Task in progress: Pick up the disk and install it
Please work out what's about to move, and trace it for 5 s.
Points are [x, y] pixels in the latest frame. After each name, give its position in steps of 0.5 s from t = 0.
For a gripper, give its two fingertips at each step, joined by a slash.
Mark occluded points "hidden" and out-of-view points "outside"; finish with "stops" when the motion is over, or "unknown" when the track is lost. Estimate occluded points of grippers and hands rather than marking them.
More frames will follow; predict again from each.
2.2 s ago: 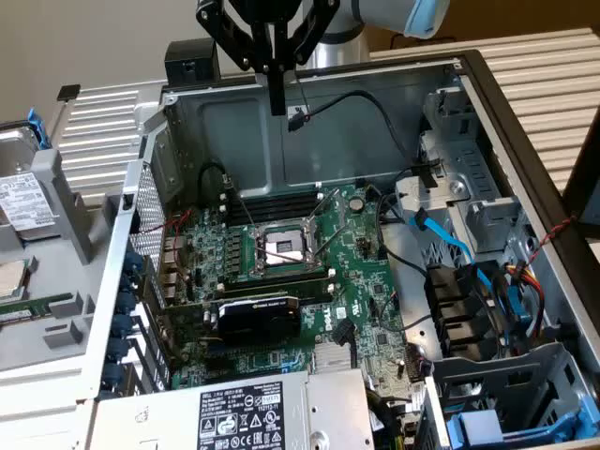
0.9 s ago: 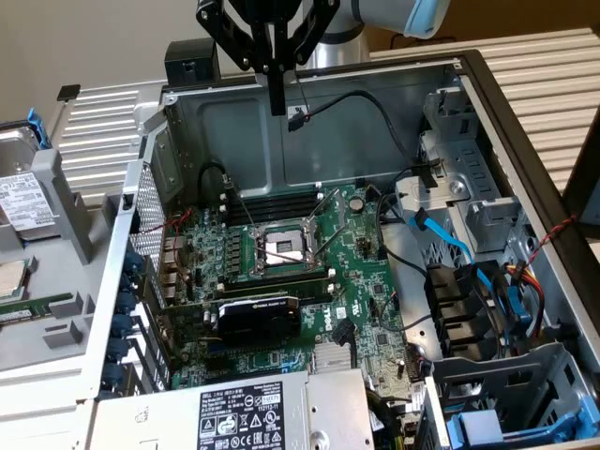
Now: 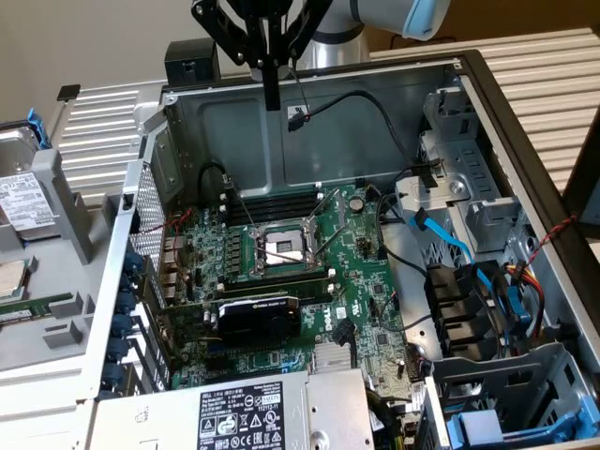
black robot gripper: [269, 110]/[277, 110] [256, 112]/[263, 111] [241, 113]/[249, 112] [230, 114]/[237, 113] [219, 114]/[226, 113] [208, 113]/[215, 112] [199, 108]/[206, 107] [183, 107]/[190, 106] [163, 109]/[171, 108] [145, 109]/[152, 108] [126, 108]/[134, 107]

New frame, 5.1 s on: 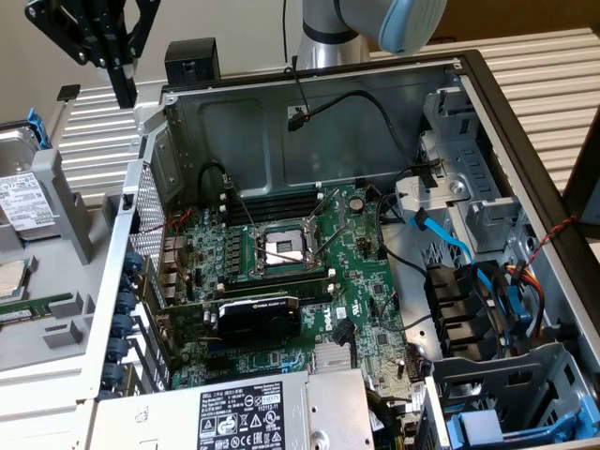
black robot gripper: [123, 108]/[130, 107] [116, 100]/[124, 99] [106, 95]/[113, 94] [88, 95]/[96, 94] [72, 96]/[79, 95] [56, 97]/[63, 96] [40, 97]/[47, 96] [24, 98]/[31, 97] [13, 96]/[20, 95] [9, 89]/[17, 88] outside

